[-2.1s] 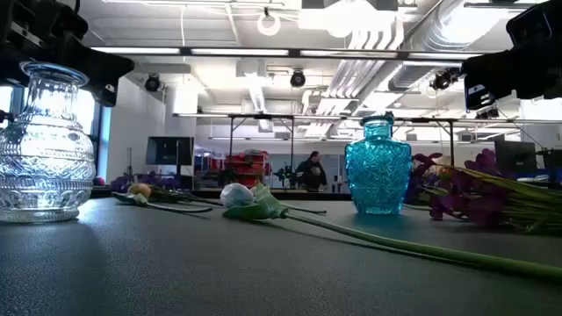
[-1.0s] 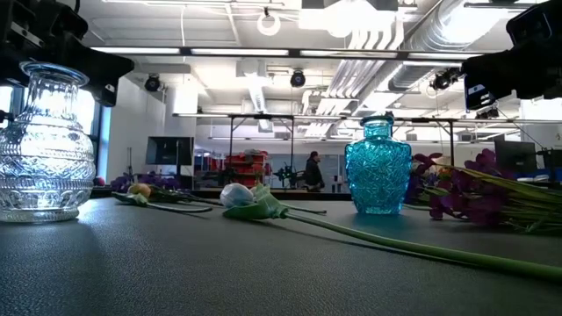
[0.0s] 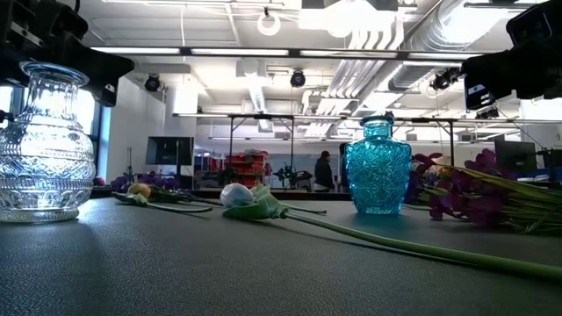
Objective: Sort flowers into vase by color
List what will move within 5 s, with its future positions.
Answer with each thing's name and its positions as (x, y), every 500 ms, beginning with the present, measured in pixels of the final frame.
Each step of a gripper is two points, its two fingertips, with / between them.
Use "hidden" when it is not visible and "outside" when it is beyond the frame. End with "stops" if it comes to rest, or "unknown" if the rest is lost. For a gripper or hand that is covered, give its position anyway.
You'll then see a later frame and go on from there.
purple flower bunch: (160, 188) (160, 188) (160, 188) (160, 188) (160, 188) (160, 188) (160, 188) (160, 188) (171, 186) (200, 116) (166, 51)
left gripper: (133, 64)/(114, 104) (136, 66)/(113, 102) (147, 66)/(107, 93) (152, 38)/(122, 77) (186, 63)/(189, 41) (188, 109)/(208, 78) (169, 168)/(193, 165) (164, 194)/(190, 194) (178, 204)/(188, 202) (193, 138)/(201, 138) outside

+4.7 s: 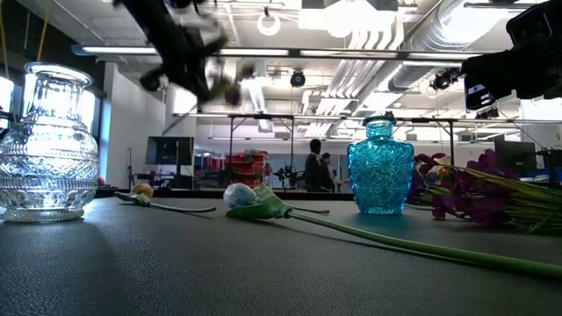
purple flower bunch: (209, 72) (137, 38) (65, 4) (59, 7) (81, 17) (87, 32) (94, 35) stops
left gripper: (202, 102)/(209, 98) outside outside outside outside (81, 14)/(91, 9) (65, 22)/(63, 12) (39, 32)/(40, 15) (24, 39)/(29, 17) outside outside

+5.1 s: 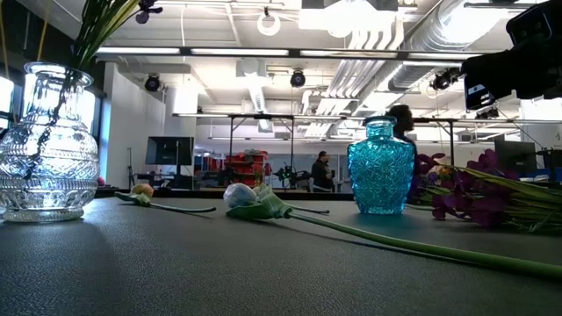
orange tulip: (155, 199) (155, 199) (155, 199) (155, 199) (155, 199) (155, 199) (155, 199) (155, 199) (160, 194) (167, 184) (178, 163)
left gripper: outside outside (77, 13)/(95, 7) (109, 84)/(131, 78) (86, 98)/(111, 91) (86, 136)/(108, 137) (114, 171)/(135, 170) (125, 193)/(147, 190) (143, 191)/(162, 189) (172, 177)/(185, 174) (199, 151)/(208, 147)

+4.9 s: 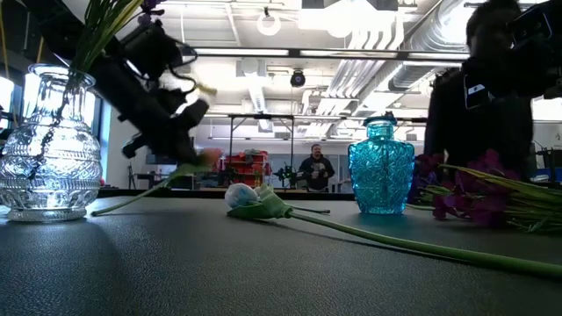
purple flower bunch: (96, 35) (97, 35) (97, 35) (97, 35) (96, 35) (93, 35) (91, 35) (90, 36) stops
orange tulip: (172, 176) (202, 108) (231, 40) (280, 15) (325, 6) (334, 13) (343, 19) (364, 23) (385, 28) (378, 40) (370, 54)
left gripper: (195, 165)/(204, 162) (214, 93)/(223, 89) (233, 21)/(243, 17) outside outside outside outside outside outside outside outside
right gripper: (462, 67)/(468, 109) (460, 38)/(469, 90) (459, 9)/(470, 71) (426, 2)/(450, 54) (390, 1)/(422, 38) (369, 0)/(386, 17) (354, 0)/(361, 2) (366, 0)/(373, 3) (380, 0)/(387, 3) (373, 16)/(375, 21) (365, 36)/(364, 43)

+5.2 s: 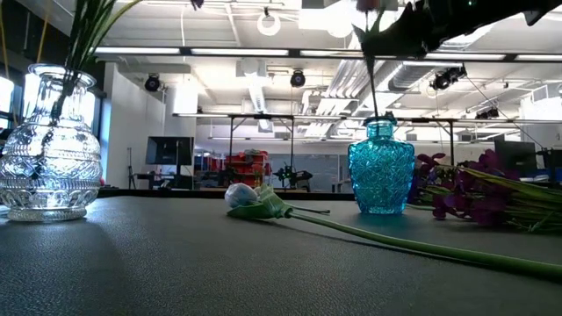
orange tulip: (370, 60) (381, 73) (386, 82) (383, 85) (380, 88) stops
left gripper: outside outside outside outside outside outside outside outside (35, 100)/(45, 86) (51, 94)/(68, 83) (66, 92)/(87, 85)
right gripper: (365, 42)/(364, 50) (376, 19)/(378, 31) (394, 8)/(397, 21) (421, 14)/(425, 24) (449, 21)/(454, 27) (463, 23)/(469, 27) (457, 19)/(463, 24) (451, 15)/(457, 21) (446, 12)/(451, 18) (440, 12)/(446, 18) (438, 13)/(444, 19)

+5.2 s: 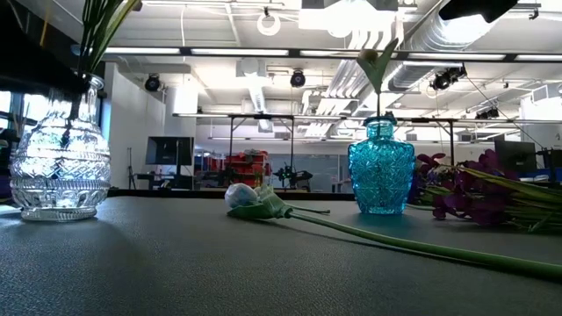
purple flower bunch: (95, 39) (109, 39) (124, 38) (138, 39) (172, 51) (211, 65) (212, 72) (204, 68) stops
clear glass vase: (63, 153) (89, 151) (115, 149) (136, 145) (146, 145) (171, 160) (181, 169) (179, 169) stops
left gripper: (69, 94)/(89, 88) (90, 101)/(111, 97) (112, 108)/(133, 107) (130, 113)/(150, 114) (146, 118)/(164, 120) (175, 135)/(191, 136) (181, 148)/(197, 146) (173, 154)/(189, 154) (156, 153)/(174, 153) (124, 120)/(142, 117) (71, 57)/(89, 49)
right gripper: (438, 13)/(444, 19) (438, 13)/(444, 19) (438, 13)/(444, 19) (435, 13)/(440, 19) (423, 16)/(428, 22) (417, 16)/(422, 22) (416, 11)/(421, 17) (415, 11)/(421, 17) (416, 11)/(421, 18) (411, 14)/(416, 21) (399, 18)/(403, 24)

